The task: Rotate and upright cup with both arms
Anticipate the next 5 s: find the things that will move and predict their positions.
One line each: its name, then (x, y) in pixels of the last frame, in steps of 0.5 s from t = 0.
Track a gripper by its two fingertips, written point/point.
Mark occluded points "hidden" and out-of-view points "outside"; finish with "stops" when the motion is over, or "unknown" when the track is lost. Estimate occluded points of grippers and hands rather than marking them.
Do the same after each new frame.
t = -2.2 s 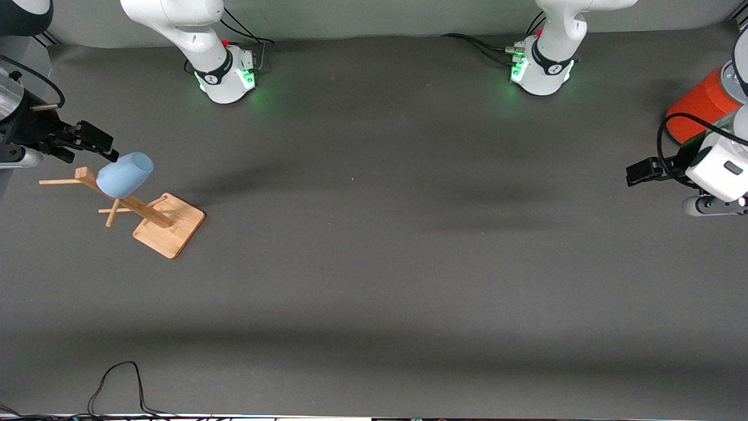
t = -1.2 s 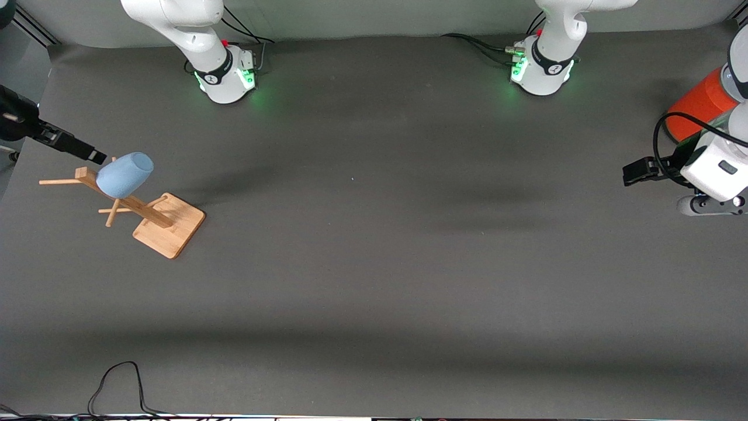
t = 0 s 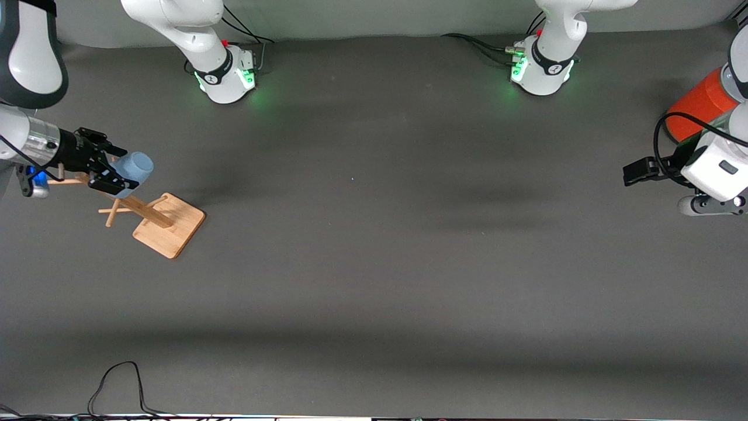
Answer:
light blue cup: (125, 174) (125, 174) (128, 171) (159, 166) (242, 167) (325, 176) (373, 181) (390, 183) (402, 198) (415, 216) (427, 234)
robot's left gripper: (627, 182)/(675, 179) (628, 182)/(675, 179) (627, 182)/(675, 179) (627, 182)/(675, 179) (626, 182)/(674, 179) (626, 182)/(673, 179) (625, 182)/(672, 179) (624, 182)/(672, 180) (623, 183)/(670, 180) (604, 187)/(650, 185) (510, 213)/(551, 205)
robot's right gripper: (125, 155)/(135, 184) (131, 161)/(141, 188) (132, 164)/(140, 189) (163, 156)/(171, 183) (251, 159)/(258, 187) (325, 169)/(333, 195) (375, 173)/(383, 196) (387, 176)/(394, 197) (390, 180)/(397, 205) (391, 186)/(399, 213) (348, 190)/(370, 216)

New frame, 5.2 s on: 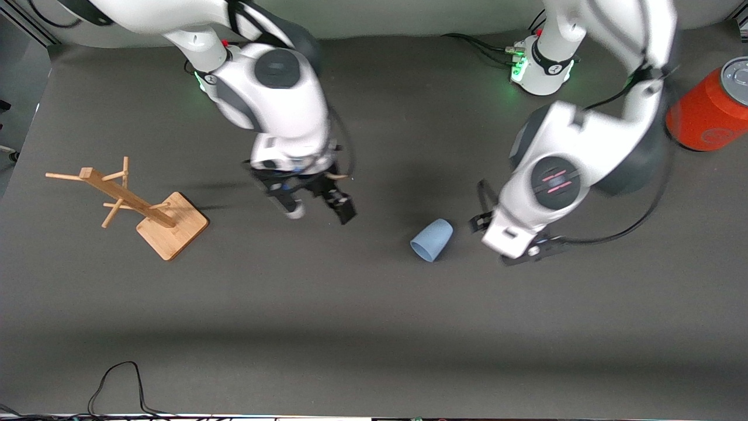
light blue cup: (431, 240) hidden hidden hidden hidden (448, 242) (437, 254) (429, 261) (426, 258) (429, 249) (429, 248)
robot's left gripper: (484, 225)/(523, 215) (447, 270)/(480, 256) (444, 270)/(473, 258) (444, 264)/(474, 254) (453, 259)/(472, 252) (463, 253)/(466, 252) (460, 257)/(463, 256) (448, 263)/(450, 262) (438, 257)/(440, 255) (429, 259)/(447, 248) (449, 250)/(483, 232)
robot's right gripper: (320, 196)/(345, 221) (221, 208)/(256, 225) (119, 213)/(159, 217) (64, 201)/(105, 202) (47, 188)/(90, 184) (34, 198)/(79, 196) (71, 198)/(116, 195) (64, 195)/(109, 192) (54, 195)/(98, 194) stops

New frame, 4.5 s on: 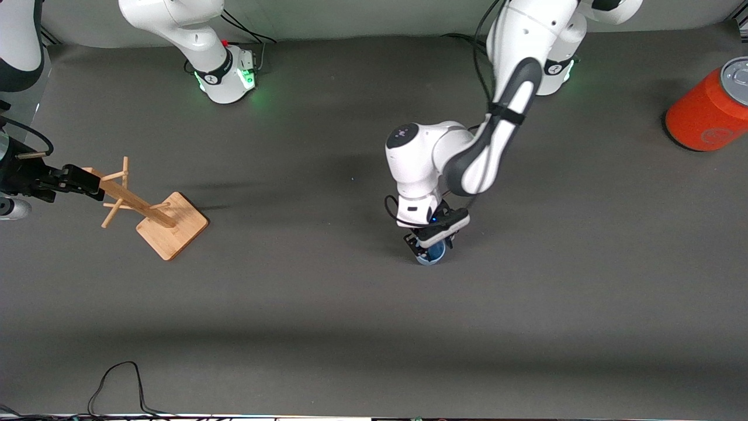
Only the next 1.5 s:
robot's left gripper: (429, 259)/(448, 247) (453, 249)/(488, 232) (529, 251)/(571, 243) (589, 223)/(635, 220)

